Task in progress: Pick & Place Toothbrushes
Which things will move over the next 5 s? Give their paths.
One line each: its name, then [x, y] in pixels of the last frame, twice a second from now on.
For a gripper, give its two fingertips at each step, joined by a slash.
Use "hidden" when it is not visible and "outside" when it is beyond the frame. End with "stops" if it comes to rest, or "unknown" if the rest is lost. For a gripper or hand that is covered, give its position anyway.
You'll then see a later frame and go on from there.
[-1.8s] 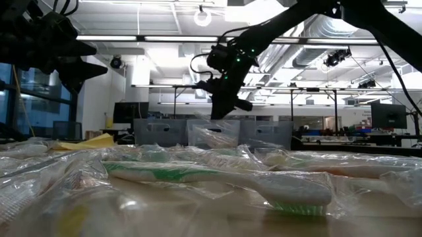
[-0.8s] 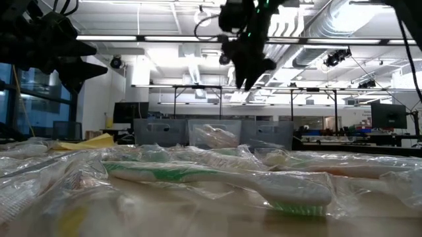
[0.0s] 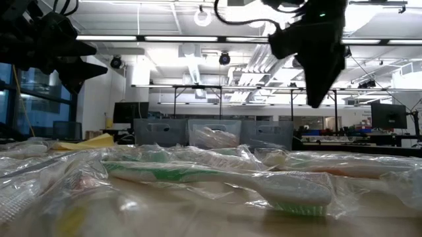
wrapped green toothbrush: [338, 161] [338, 161] [338, 161] [338, 161] [337, 159] [335, 148] [334, 136] [236, 62] [192, 28] stops
robot's left gripper: [106, 73]/[96, 57] [106, 73]/[96, 57] [106, 73]/[96, 57] [106, 73]/[96, 57] [106, 73]/[96, 57] [106, 73]/[96, 57] [112, 68]/[106, 52] [130, 45]/[122, 28] [178, 31]/[175, 16] [200, 37]/[199, 25] [199, 35]/[198, 34]
robot's right gripper: [314, 105]/[318, 107] [396, 112]/[378, 115] [408, 102]/[370, 111] [346, 126]/[341, 138] [359, 160]/[355, 167] [354, 188]/[352, 188] [316, 133]/[316, 133] [209, 56]/[209, 56] [184, 13]/[184, 14] [185, 7]/[185, 7] [184, 8]/[185, 10]

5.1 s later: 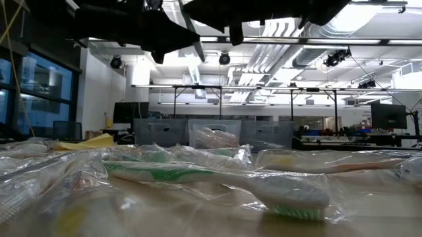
wrapped green toothbrush: [190, 26] [177, 50] [171, 84] [168, 98] [167, 106] [166, 108] [163, 118] [159, 139] stops
robot's left gripper: [198, 40]/[198, 39] [178, 77]/[179, 76] [161, 102]/[162, 102] [156, 111]/[157, 111] [153, 120]/[154, 120] [147, 120]/[148, 120] [145, 120]/[149, 120] [145, 108]/[150, 108] [125, 88]/[126, 87] [107, 123]/[107, 123] [106, 141]/[105, 141]
robot's right gripper: [186, 10]/[188, 15] [233, 27]/[240, 36] [246, 45]/[253, 51] [246, 44]/[253, 51] [246, 44]/[253, 51] [246, 44]/[253, 51] [246, 44]/[252, 51] [249, 48]/[256, 54] [258, 58]/[264, 63] stops

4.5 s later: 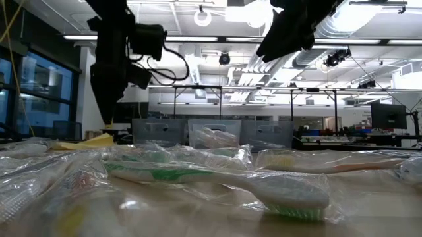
wrapped orange toothbrush: hidden hidden hidden hidden [148, 117] [162, 87] [172, 44] [178, 32] [181, 35] [208, 57] [224, 81]
robot's left gripper: [107, 123]/[107, 123] [106, 141]/[105, 141] [105, 146]/[104, 146] [100, 156]/[99, 157] [108, 138]/[108, 139] [131, 100]/[131, 100] [154, 58]/[154, 57] [158, 54]/[158, 54] [160, 58]/[158, 55] [153, 66]/[152, 64] [146, 71]/[148, 68]
robot's right gripper: [258, 56]/[264, 61] [258, 56]/[264, 61] [258, 55]/[263, 61] [257, 55]/[263, 60] [244, 65]/[250, 69] [202, 63]/[211, 68] [187, 28]/[196, 39] [187, 17]/[189, 22] [188, 23]/[188, 23] [211, 48]/[211, 48] [220, 71]/[221, 71]

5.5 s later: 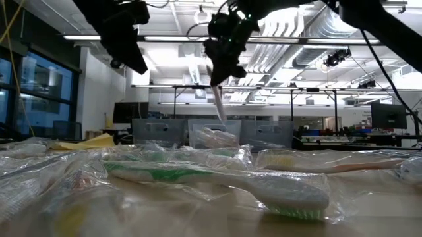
wrapped orange toothbrush: [216, 94] [223, 102] [225, 107] [218, 126] [216, 135] stops
robot's left gripper: [143, 73]/[146, 70] [142, 74]/[144, 71] [142, 74]/[145, 71] [142, 74]/[144, 71] [142, 74]/[144, 71] [135, 78]/[138, 76] [128, 85]/[130, 84] [125, 83]/[128, 80] [127, 81]/[130, 78] stops
robot's right gripper: [214, 86]/[214, 86] [219, 93]/[219, 93] [219, 98]/[219, 99] [217, 107]/[220, 108] [215, 106]/[221, 108] [214, 103]/[214, 103] [230, 77]/[230, 77] [243, 69]/[243, 70] [278, 95]/[278, 95] [255, 110]/[251, 113] [219, 137]/[218, 134]

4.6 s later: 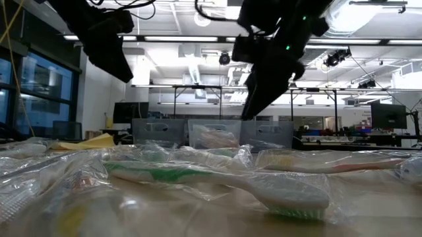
wrapped blue toothbrush: hidden hidden hidden hidden [228, 104] [255, 100] [256, 114] [258, 118] [264, 125] [266, 137] [266, 139]
robot's left gripper: [128, 81]/[132, 77] [128, 81]/[132, 77] [128, 81]/[132, 77] [128, 81]/[132, 77] [128, 81]/[132, 78] [132, 77]/[136, 75] [134, 75]/[138, 73] [138, 72]/[143, 69] [139, 72]/[142, 70] stops
robot's right gripper: [247, 119]/[243, 120] [213, 140]/[213, 137] [210, 157]/[211, 152] [212, 146]/[212, 146] [245, 98]/[245, 98] [266, 102]/[267, 102] [267, 120]/[268, 120] [266, 121]/[267, 121] [265, 121]/[271, 121] [295, 97]/[303, 100] [320, 84]/[318, 92]

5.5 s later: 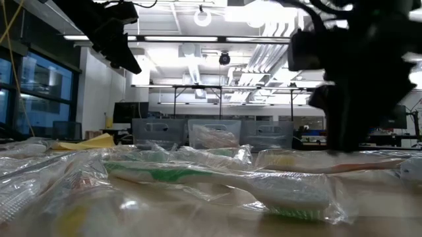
wrapped orange toothbrush with yellow bristles: [335, 165] [337, 166] [339, 167] [332, 153] [256, 80] [217, 89] [216, 112] [218, 117] [221, 124] stops
robot's left gripper: [138, 72]/[140, 72] [138, 73]/[140, 72] [139, 72]/[140, 71] [138, 73]/[140, 71] [143, 73]/[144, 68] [151, 77]/[153, 73] [150, 80]/[151, 76] [146, 82]/[148, 80] [134, 90]/[136, 89] stops
robot's right gripper: [347, 153]/[335, 155] [361, 156]/[348, 159] [380, 167]/[366, 166] [360, 154]/[358, 155] [251, 81]/[251, 82] [210, 88]/[211, 89] [213, 114]/[215, 115] [213, 114]/[221, 116] [236, 96]/[244, 99] [252, 116]/[265, 121] [247, 128]/[263, 131]

